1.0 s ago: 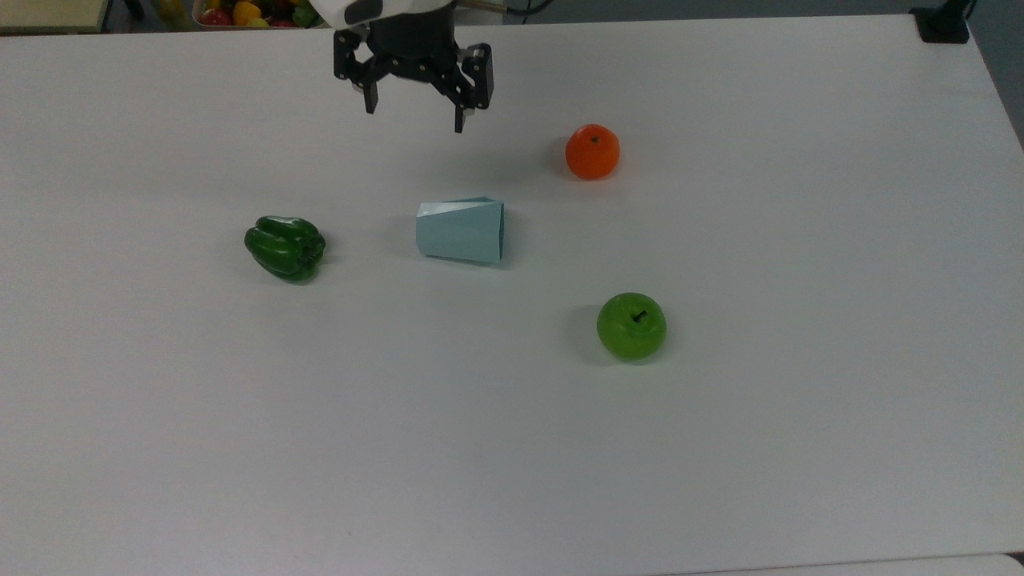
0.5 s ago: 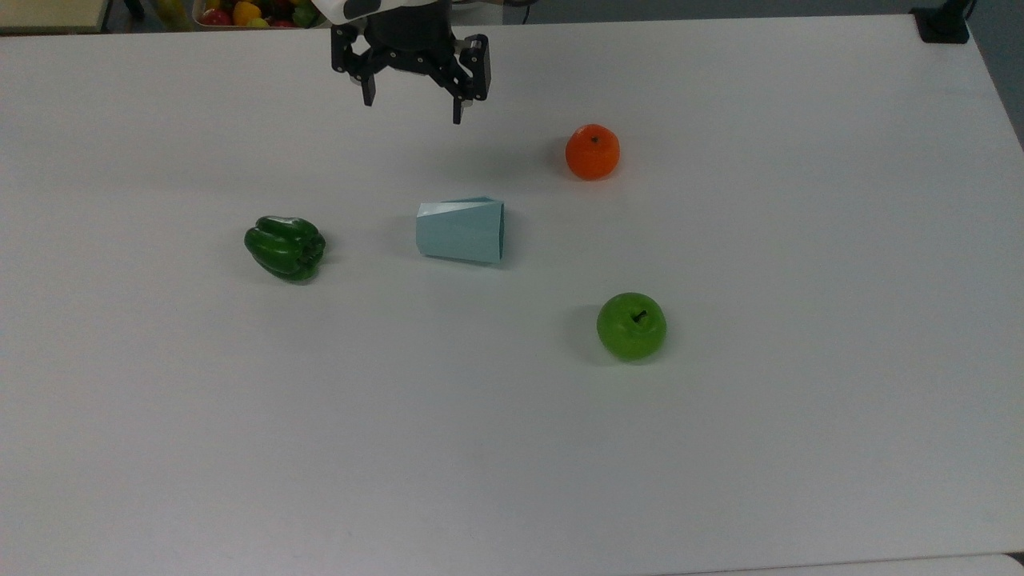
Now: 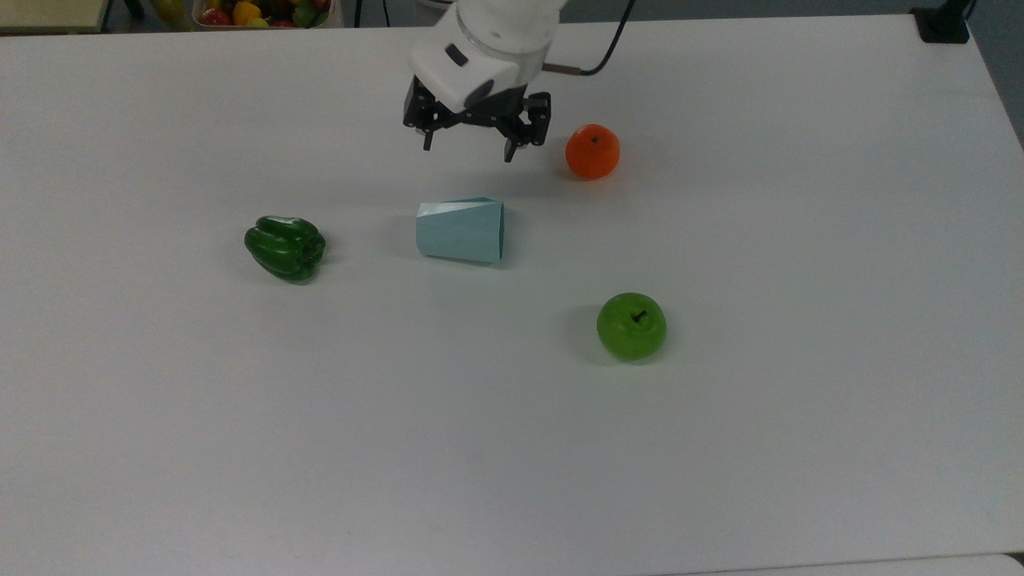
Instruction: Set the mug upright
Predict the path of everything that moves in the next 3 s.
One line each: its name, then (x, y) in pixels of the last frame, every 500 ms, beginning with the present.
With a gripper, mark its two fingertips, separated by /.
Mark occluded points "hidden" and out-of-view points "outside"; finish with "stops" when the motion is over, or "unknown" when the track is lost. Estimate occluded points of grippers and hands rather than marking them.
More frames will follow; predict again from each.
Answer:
light blue faceted mug: (461, 230) (461, 230) (454, 231) (467, 233) (493, 247) (491, 262) (490, 264)
gripper: (428, 145)/(502, 156) (449, 198)/(513, 217) (442, 218)/(485, 235) (449, 227)/(462, 233) (459, 244)/(465, 247) (457, 267)/(476, 274) (409, 234)/(478, 259)

